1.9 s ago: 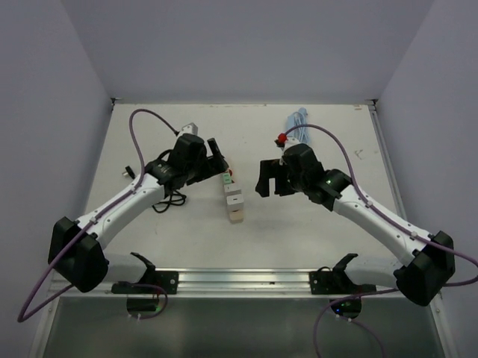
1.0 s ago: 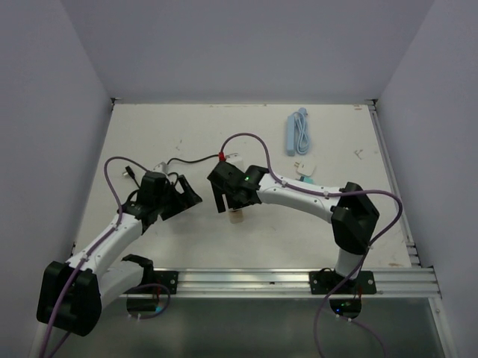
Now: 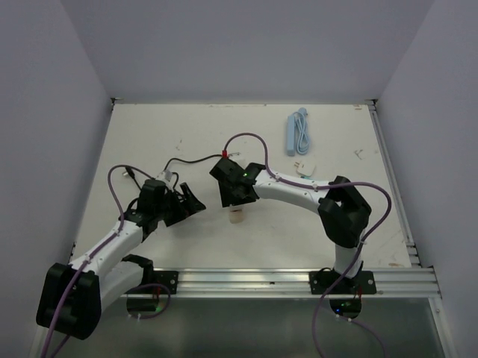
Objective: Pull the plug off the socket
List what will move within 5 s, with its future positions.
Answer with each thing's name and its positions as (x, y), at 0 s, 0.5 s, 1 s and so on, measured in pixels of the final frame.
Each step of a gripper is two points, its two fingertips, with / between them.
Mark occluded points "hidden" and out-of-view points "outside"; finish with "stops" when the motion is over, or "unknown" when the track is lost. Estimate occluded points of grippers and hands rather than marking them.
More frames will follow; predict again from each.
beige power strip with red sockets: (232, 191) (232, 190) (233, 186) (234, 185) (233, 184) (234, 184) (233, 186) (236, 185) (240, 183) (241, 182) (221, 175)
white charger block: (235, 202) (239, 201) (243, 199) (244, 198) (244, 198) (244, 199) (245, 200) (248, 198) (251, 197) (257, 194) (275, 180)
white charger block: hidden hidden (241, 187) (243, 186) (243, 186) (243, 187) (243, 187) (247, 186) (250, 185) (251, 182) (233, 174)
green plug: hidden hidden (237, 175) (239, 174) (240, 174) (241, 175) (241, 176) (244, 174) (248, 173) (249, 170) (226, 163)
pink plug: hidden hidden (236, 164) (239, 163) (240, 163) (241, 164) (241, 165) (244, 163) (248, 162) (249, 160) (223, 153)
robot's left gripper: (186, 216)/(204, 207) (207, 221)/(225, 214) (225, 218)/(241, 212) (230, 213)/(242, 208) (233, 212)/(239, 211) (233, 212)/(238, 210) (232, 213)/(237, 211) (233, 211)/(239, 209) (236, 212)/(241, 209) (240, 210)/(246, 207) (226, 203)/(231, 199)
robot's right gripper: (229, 203)/(244, 200) (234, 200)/(248, 200) (235, 198)/(248, 201) (236, 197)/(247, 201) (237, 196)/(248, 201) (237, 197)/(248, 201) (238, 197)/(249, 201) (241, 194)/(252, 199) (245, 194)/(256, 199) (251, 192)/(261, 198) (267, 178)/(276, 185)

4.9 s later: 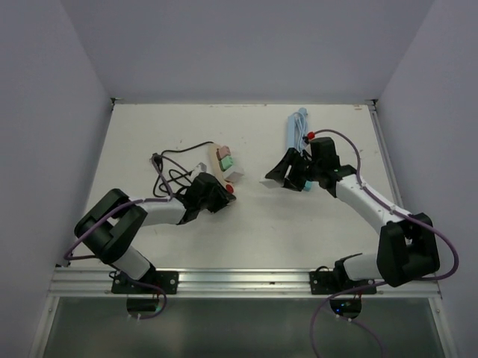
beige power strip with red sockets: (222, 175) (216, 178) (213, 181) (213, 182) (213, 182) (213, 183) (214, 184) (216, 186) (216, 186) stops
white charger block: (274, 181) (282, 180) hidden hidden hidden (277, 166) hidden hidden hidden hidden hidden
white charger block: (234, 173) (228, 179) (225, 182) (224, 183) (224, 183) (224, 184) (225, 185) (227, 186) stops
green plug: (226, 163) (221, 168) (219, 170) (218, 171) (218, 172) (218, 172) (219, 174) (220, 174) (220, 175) (221, 176) (221, 178)
pink plug: (223, 152) (219, 156) (217, 159) (217, 160) (217, 161) (217, 161) (218, 162) (219, 163) (219, 164) stops
robot's left gripper: (227, 204)/(232, 200) (219, 207)/(224, 204) (217, 210)/(222, 207) (217, 211)/(222, 208) (217, 212)/(222, 209) (217, 212)/(222, 209) (218, 214)/(223, 211) (219, 215)/(224, 212) (220, 216)/(224, 213) (220, 216)/(224, 213) (218, 215)/(232, 207)
robot's right gripper: (267, 177)/(276, 184) (273, 179)/(285, 184) (274, 168)/(287, 170) (269, 173)/(282, 173) (269, 182)/(285, 181) (271, 177)/(289, 177) (251, 170)/(272, 172) (224, 185)/(243, 188) (220, 184)/(237, 188) (222, 185)/(234, 187) (221, 188)/(233, 190)

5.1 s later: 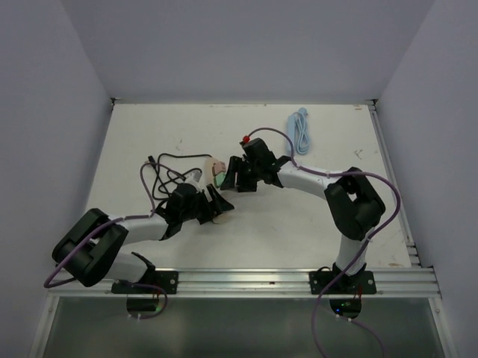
white charger block: (228, 189) (231, 190) (233, 191) (232, 191) (233, 193) (239, 193) (250, 190) (256, 183) hidden hidden hidden
robot's right gripper: (222, 189)/(234, 191) (225, 189)/(238, 191) (226, 190)/(238, 192) (223, 190)/(237, 193) (225, 191)/(236, 194) (232, 193)/(243, 197) (245, 181)/(255, 186) (259, 181)/(271, 183) (279, 192)/(293, 192) (274, 191)/(287, 190) (266, 187)/(279, 185)

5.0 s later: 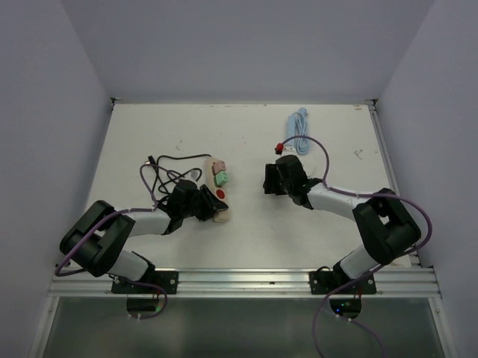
beige power strip with red sockets: (217, 190) (217, 189) (217, 189) (217, 189) (217, 189) (217, 191) (218, 196) (222, 203) (222, 203) (224, 203) (228, 204)
green plug: (221, 178) (221, 178) (221, 178) (221, 178) (221, 178) (221, 180) (223, 184) (228, 190) (227, 190) (229, 191) (234, 192)
pink plug: (219, 167) (219, 167) (219, 167) (219, 167) (219, 167) (219, 168) (220, 173) (224, 179) (223, 179) (226, 180) (232, 181)
robot's left gripper: (220, 211)/(225, 207) (220, 211)/(226, 207) (221, 211)/(226, 207) (221, 211)/(226, 207) (221, 211)/(226, 208) (220, 213)/(225, 209) (217, 215)/(229, 206) (221, 212)/(232, 205) (226, 212)/(232, 209) (227, 213)/(231, 209) (231, 214)/(236, 210)
robot's right gripper: (266, 187)/(279, 185) (266, 189)/(280, 188) (261, 192)/(281, 191) (231, 173)/(247, 175) (218, 180)/(231, 183) (218, 183)/(223, 184) (221, 189)/(226, 190) (224, 194)/(229, 195) (224, 194)/(228, 195) (225, 193)/(230, 195) (233, 193)/(238, 195)

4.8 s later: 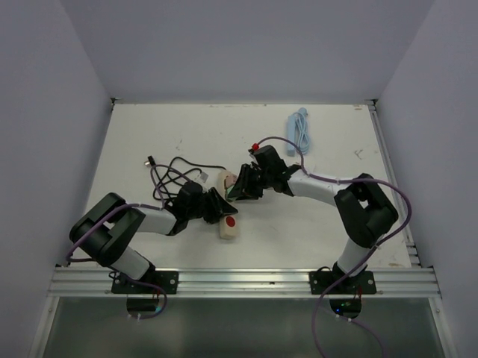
green plug: (233, 192) (235, 191) (246, 176) (265, 179) (293, 194) (291, 189) (294, 191) stops
robot's right gripper: (231, 195)/(236, 196) (234, 193)/(239, 195) (242, 176)/(246, 178) (266, 182)/(271, 184) (289, 194)/(293, 197) (287, 188)/(293, 194) (292, 189)/(307, 201) (271, 176)/(287, 184) (231, 175)/(248, 180) (224, 179)/(236, 182) (228, 181)/(233, 183)

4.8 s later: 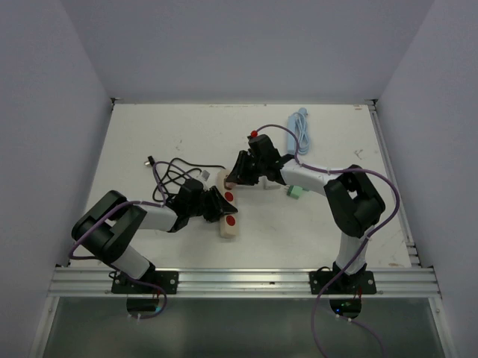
beige power strip with red sockets: (226, 204) (228, 208) (230, 211) (231, 212) (232, 213) (233, 216) (235, 215) (235, 214) (235, 215) (229, 207) (226, 204)
pink plug: (231, 181) (232, 185) (234, 188) (235, 189) (237, 190) (239, 194) (241, 194) (241, 193) (241, 194) (243, 185) (271, 175)
robot's right gripper: (228, 181)/(233, 182) (229, 183)/(233, 185) (231, 188)/(236, 190) (231, 188)/(236, 190) (234, 189)/(239, 191) (237, 194)/(242, 196) (240, 191)/(245, 193) (240, 191)/(245, 193) (240, 193)/(245, 195) (241, 185)/(246, 187) (263, 174)/(267, 177)

